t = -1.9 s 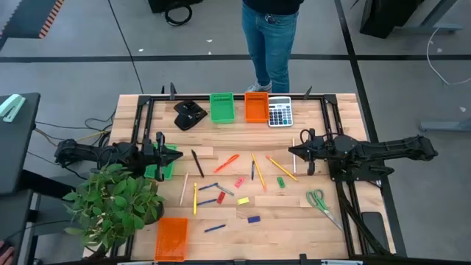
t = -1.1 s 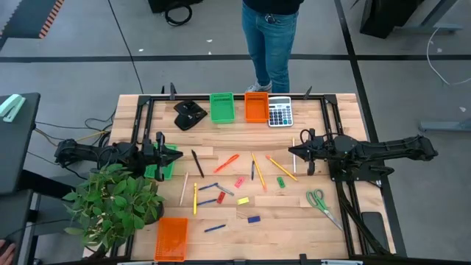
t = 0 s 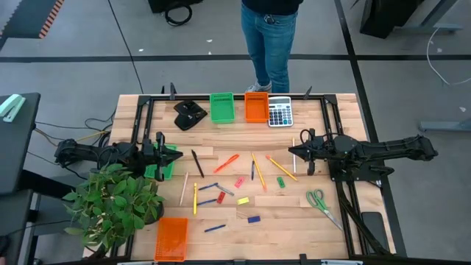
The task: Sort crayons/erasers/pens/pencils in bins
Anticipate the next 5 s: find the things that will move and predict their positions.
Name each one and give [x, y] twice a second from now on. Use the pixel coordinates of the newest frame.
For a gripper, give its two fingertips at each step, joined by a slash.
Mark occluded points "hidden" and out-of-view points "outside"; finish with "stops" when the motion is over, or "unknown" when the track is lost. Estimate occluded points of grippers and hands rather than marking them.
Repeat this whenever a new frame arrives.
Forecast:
robot's left gripper: [183, 154]/[183, 155] [183, 154]/[183, 155] [183, 153]/[183, 155] [183, 153]/[183, 155] [183, 153]/[183, 155] [183, 154]/[183, 155] [183, 153]/[183, 155] [180, 149]/[180, 151] [180, 139]/[180, 141] [190, 132]/[192, 135] [202, 126]/[205, 131]
robot's right gripper: [288, 150]/[288, 149] [288, 150]/[288, 149] [288, 150]/[288, 149] [288, 150]/[288, 149] [288, 150]/[288, 149] [288, 150]/[288, 149] [288, 150]/[288, 149] [288, 150]/[288, 149] [288, 146]/[288, 145] [285, 141]/[288, 135] [265, 149]/[269, 142]

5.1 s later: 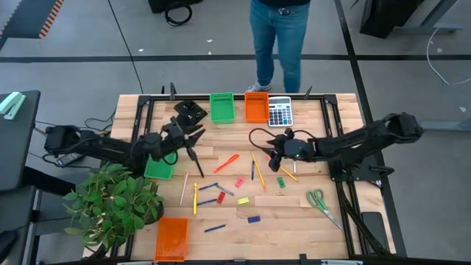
robot's left gripper: [204, 126]/[206, 130] [203, 118]/[206, 122] [201, 115]/[204, 119] [203, 115]/[205, 120] [203, 115]/[205, 120] [204, 119]/[206, 124] [204, 119]/[206, 124] [205, 120]/[207, 125] [207, 125]/[209, 129] stops
robot's right gripper: [262, 149]/[266, 142] [264, 149]/[270, 143] [266, 151]/[271, 146] [267, 152]/[273, 147] [268, 152]/[274, 146] [267, 152]/[273, 147] [267, 153]/[273, 147] stops

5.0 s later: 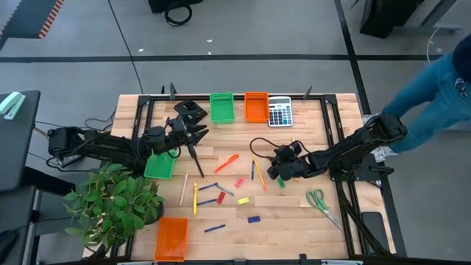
yellow pencil with pink eraser: [282, 169] [282, 169] [282, 169] [282, 169] [282, 169] [282, 169] [282, 169] [282, 169] [282, 169] [278, 152] [273, 131]
robot's right gripper: [268, 157]/[274, 151] [268, 156]/[274, 150] [268, 155]/[274, 149] [268, 155]/[274, 150] [270, 153]/[276, 147] [269, 156]/[275, 151] [268, 157]/[275, 152] [268, 157]/[275, 152] [270, 159]/[276, 155] [272, 160]/[272, 160] [267, 139]/[268, 138]

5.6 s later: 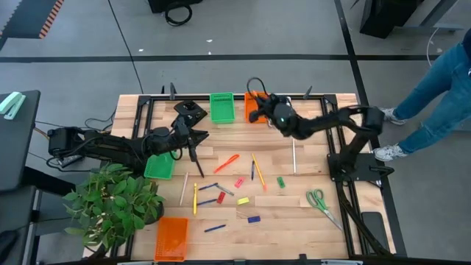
yellow pencil with pink eraser: [268, 106] [245, 96] [249, 98] [253, 99] [256, 101] [254, 103] stops
robot's left gripper: [208, 132]/[209, 134] [208, 133]/[209, 135] [208, 134]/[209, 136] [209, 140]/[209, 141] stops
robot's right gripper: [255, 97]/[256, 96] [235, 87]/[236, 86] [239, 83]/[240, 82] [246, 85]/[247, 85] [247, 90]/[249, 90] [249, 91]/[251, 91] [246, 90]/[249, 89] [268, 113]/[272, 112] [285, 133]/[289, 132] [293, 135]/[297, 135] [288, 140]/[291, 140]

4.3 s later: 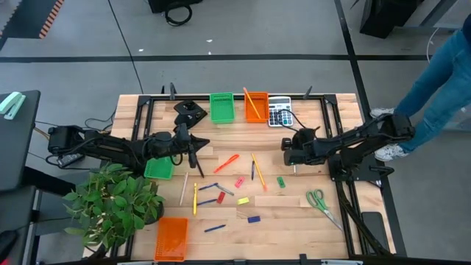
white pencil: [294, 156] [294, 156] [294, 156] [294, 156] hidden [307, 150] [306, 149] [306, 150] [298, 143] [286, 132] [273, 121]
robot's right gripper: [294, 136]/[298, 136] [292, 138]/[295, 138] [288, 143]/[291, 143] [278, 145]/[281, 145] [286, 138]/[288, 136] [296, 142]/[299, 140] [301, 143]/[304, 141] [301, 145]/[304, 143] [295, 150]/[296, 149] [282, 138]/[283, 137] [268, 119]/[269, 118]

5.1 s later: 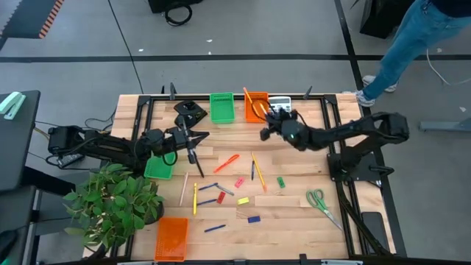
white pencil: [271, 119] [259, 105] [250, 96] [252, 100] [253, 103] stops
robot's left gripper: [209, 132]/[210, 134] [209, 133]/[210, 134] [209, 133]/[210, 134] [209, 132]/[210, 134] [209, 132]/[210, 134] [209, 132]/[210, 134] [210, 134]/[210, 135] [211, 143]/[211, 145] [212, 153]/[212, 155] [211, 155]/[211, 156] [210, 162]/[210, 162]
robot's right gripper: [265, 114]/[266, 113] [247, 92]/[248, 91] [243, 90]/[243, 89] [246, 95]/[247, 94] [247, 93]/[249, 92] [255, 100]/[258, 97] [259, 129]/[262, 127] [257, 154]/[259, 153] [247, 165]/[250, 163] [244, 165]/[247, 162] [239, 181]/[244, 176]

